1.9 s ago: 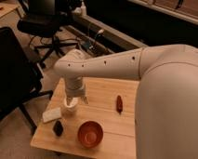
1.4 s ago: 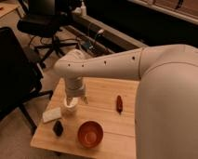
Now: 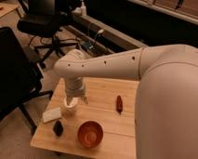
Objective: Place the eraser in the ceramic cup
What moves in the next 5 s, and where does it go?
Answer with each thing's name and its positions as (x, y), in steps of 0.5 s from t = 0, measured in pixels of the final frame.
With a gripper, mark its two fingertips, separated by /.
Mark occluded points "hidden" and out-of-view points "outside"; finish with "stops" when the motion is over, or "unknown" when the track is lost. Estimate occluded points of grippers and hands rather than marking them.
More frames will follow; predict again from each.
robot's right gripper: (70, 104)/(89, 102) (70, 104)/(89, 102) (70, 104)/(89, 102) (70, 104)/(89, 102) (69, 104)/(89, 101) (56, 100)/(73, 90) (36, 104)/(50, 87) (37, 108)/(45, 90) (39, 107)/(46, 89) (39, 107)/(45, 89) (41, 117)/(42, 99)

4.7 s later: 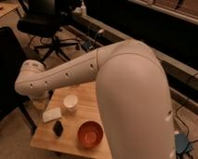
robot's right gripper: (41, 109)/(44, 90) (44, 120)/(44, 101) (46, 122)/(45, 105) (46, 125)/(45, 109) (47, 126)/(45, 110) (48, 124)/(46, 109) (49, 123)/(47, 108) (48, 124)/(46, 109) (47, 122)/(46, 110) (46, 119)/(46, 113) (47, 119)/(47, 113)

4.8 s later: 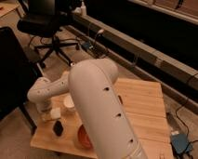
white rectangular eraser: (51, 114) (49, 106) (46, 97) (51, 88) (58, 92) (60, 94) (61, 97) (63, 98) (63, 98) stops
robot's right gripper: (47, 119)/(47, 114) (46, 116)/(46, 110) (41, 101)/(41, 95) (46, 89)/(48, 83) (53, 91)/(55, 85) (53, 98)/(56, 91) (56, 99)/(59, 93) (58, 100)/(60, 93) (59, 99)/(61, 93) (59, 99)/(62, 93) (59, 99)/(64, 91)

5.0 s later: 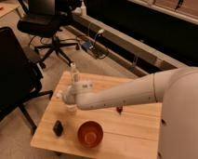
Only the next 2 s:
white rectangular eraser: (65, 98) (66, 98) (64, 98) (57, 101) (44, 109)
white cup: (71, 103) (71, 103) (71, 104) (67, 105) (58, 105)
robot's right gripper: (59, 99)/(64, 91) (58, 105)/(68, 86) (57, 107)/(68, 87) (61, 105)/(72, 86) (61, 105)/(73, 86)

